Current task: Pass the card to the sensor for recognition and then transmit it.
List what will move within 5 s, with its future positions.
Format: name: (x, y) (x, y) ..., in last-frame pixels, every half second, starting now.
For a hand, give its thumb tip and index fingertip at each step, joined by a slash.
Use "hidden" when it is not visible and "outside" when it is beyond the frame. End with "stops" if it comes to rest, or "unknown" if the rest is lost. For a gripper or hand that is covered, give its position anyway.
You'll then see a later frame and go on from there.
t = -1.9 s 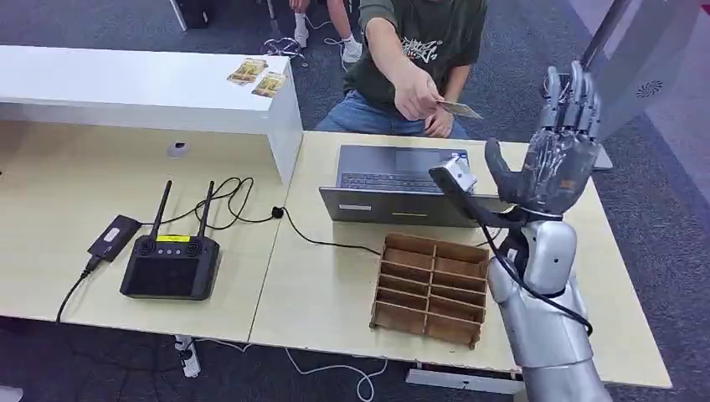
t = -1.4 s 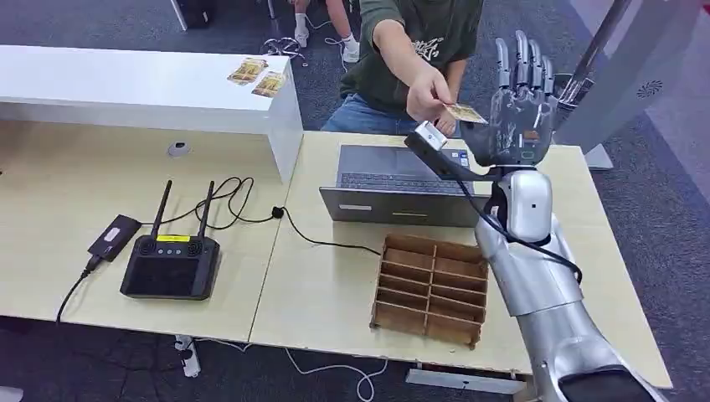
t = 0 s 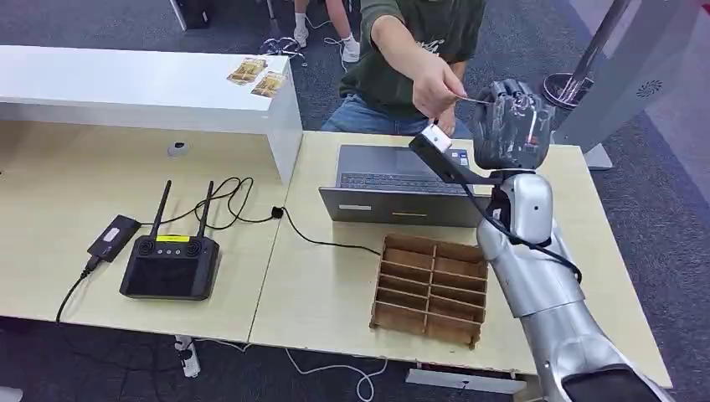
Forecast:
gold printed card: (472, 100) (465, 101) (458, 103) (451, 104) (452, 103) (467, 113) (516, 157) (528, 170) (544, 190) (555, 201) (564, 228)
robot hand: (484, 98)/(496, 86) (478, 99)/(489, 87) (472, 101)/(482, 88) (466, 102)/(475, 89) (466, 102)/(475, 89) (481, 113)/(491, 101) (528, 159)/(538, 150) (540, 173)/(550, 162) (558, 193)/(568, 183) (568, 206)/(579, 195) (577, 233)/(589, 222)
right hand of person in green shirt: (433, 126)/(438, 135) (429, 128)/(435, 137) (425, 131)/(431, 138) (420, 134)/(427, 140) (420, 135)/(427, 140) (419, 135)/(426, 141) outside outside outside outside outside

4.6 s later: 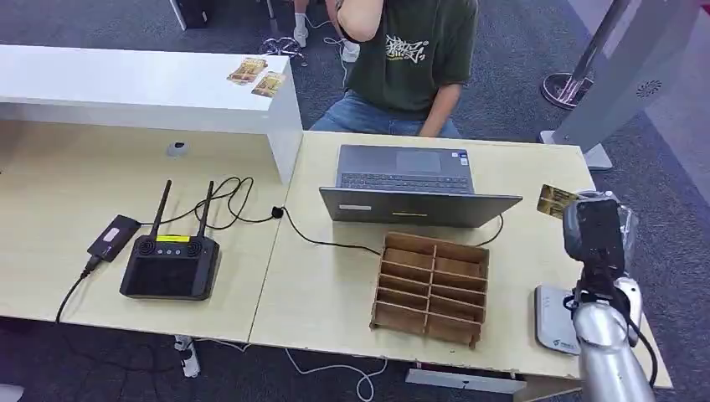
gold printed card: (557, 203) (566, 235) (575, 266) (566, 282) (552, 295) (552, 302) (574, 303) (614, 302) (603, 298) (585, 299) (567, 304)
robot hand: (570, 208)/(581, 197) (579, 239)/(590, 229) (588, 271)/(599, 261) (579, 287)/(590, 278) (565, 298)/(575, 290) (565, 306)/(575, 298) (587, 306)/(597, 300) (626, 306)/(637, 299) (615, 303)/(627, 295) (597, 301)/(609, 296) (580, 303)/(590, 302)

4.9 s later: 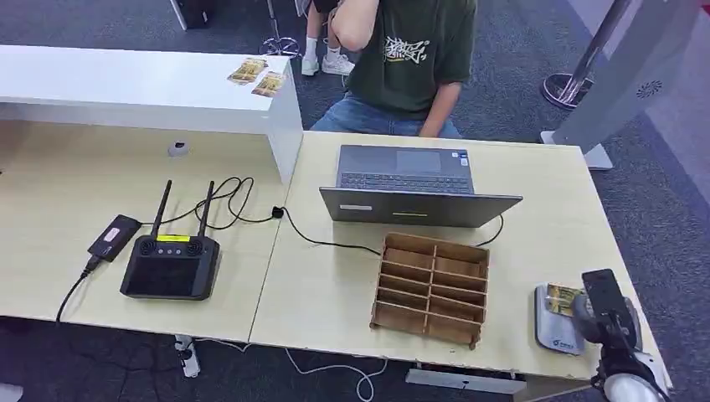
gold printed card: (566, 302) (572, 312) (571, 311) (574, 289) (579, 270) (605, 271) (633, 271) (635, 253) (622, 220) (609, 187) (555, 124)
robot hand: (579, 301)/(589, 300) (585, 311)/(593, 309) (584, 310)/(592, 308) (586, 289)/(598, 281) (592, 276)/(603, 263) (614, 276)/(627, 267) (635, 273)/(649, 269) (638, 256)/(650, 249) (625, 223)/(636, 213) (611, 189)/(622, 178) (558, 126)/(572, 116)

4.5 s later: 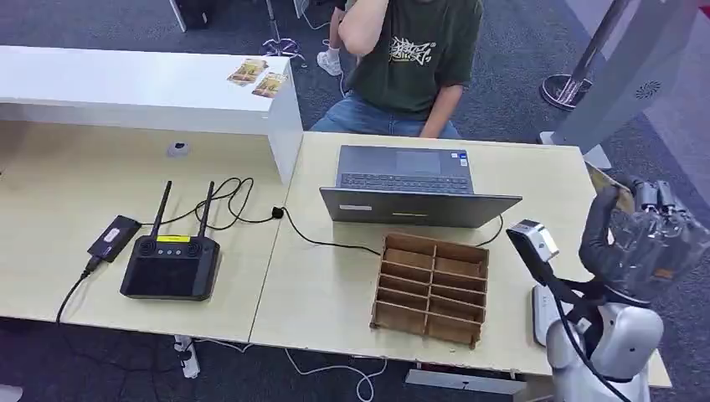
gold printed card: (609, 187) (555, 124) (514, 76) (497, 60) (488, 60) (479, 62) (428, 63) (326, 64) (260, 74) stops
robot hand: (611, 189)/(622, 178) (558, 126)/(572, 116) (515, 79)/(529, 67) (494, 64)/(505, 49) (485, 64)/(493, 49) (477, 68)/(485, 46) (469, 83)/(479, 34) (467, 97)/(488, 16) (488, 94)/(528, 12) (525, 127)/(587, 51) (530, 159)/(598, 90)
left hand of person in green shirt: outside outside (444, 56)/(446, 68) (475, 51)/(468, 60) (477, 60)/(475, 71) (470, 58)/(468, 67) (422, 52)/(419, 63) (313, 49)/(313, 61) (282, 64)/(275, 68) (397, 105)/(393, 112) (398, 124)/(393, 130)
right hand of person in grey shirt: outside outside outside outside outside outside (657, 170)/(650, 181) (612, 109)/(607, 120) outside (471, 13)/(461, 31) (464, 6)/(456, 17)

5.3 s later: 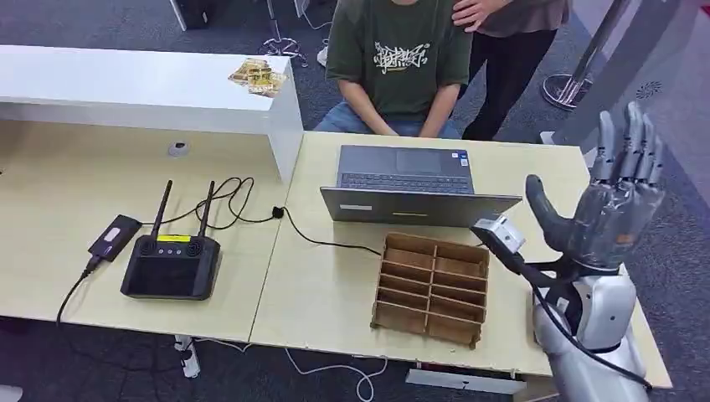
robot hand: (532, 178)/(605, 113) (526, 232)/(592, 174) (516, 281)/(577, 227) (497, 308)/(552, 251) (478, 334)/(526, 275) (450, 341)/(487, 280) (423, 348)/(449, 285) (402, 340)/(424, 275) (394, 331)/(417, 265) (388, 331)/(402, 266) (389, 333)/(392, 271)
right hand of person in grey shirt: (460, 1)/(454, 8) (463, 1)/(456, 8) (466, 3)/(457, 10) (466, 10)/(453, 17) (466, 17)/(449, 24) (461, 27)/(445, 36) (457, 37)/(441, 48) (460, 60)/(439, 68) (464, 77)/(441, 84) (461, 80)/(441, 86) (457, 82)/(437, 85)

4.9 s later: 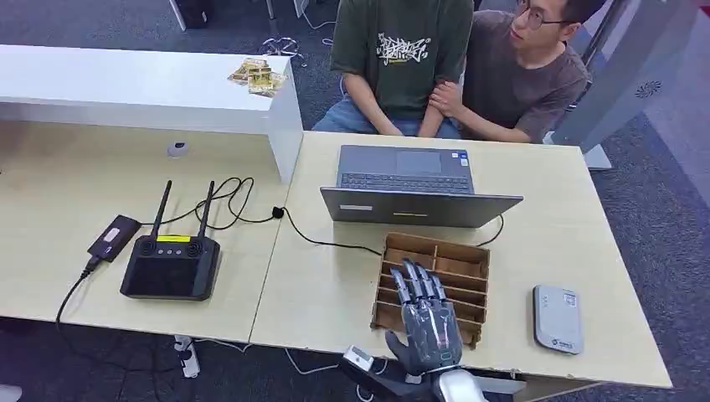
gold printed card: hidden hidden hidden hidden hidden (397, 313) (399, 313) (411, 306) (445, 287) (478, 279) (507, 276)
wooden compartment organizer: (430, 289) (430, 289) (430, 289) (430, 289) (430, 289) (430, 294) (433, 309) stops
robot hand: (389, 332)/(394, 270) (386, 335)/(386, 273) (385, 338)/(384, 274) (385, 338)/(384, 274) (384, 335)/(386, 275) (391, 314)/(389, 302) (388, 312)/(391, 301) (397, 304)/(401, 293) (445, 290)/(446, 279) (481, 282)/(483, 270) (512, 278)/(515, 265)
right hand of person in grey shirt: (457, 81)/(437, 84) (458, 84)/(438, 87) (455, 87)/(435, 88) (515, 86)/(503, 97) (577, 78)/(575, 94) outside outside outside outside outside outside

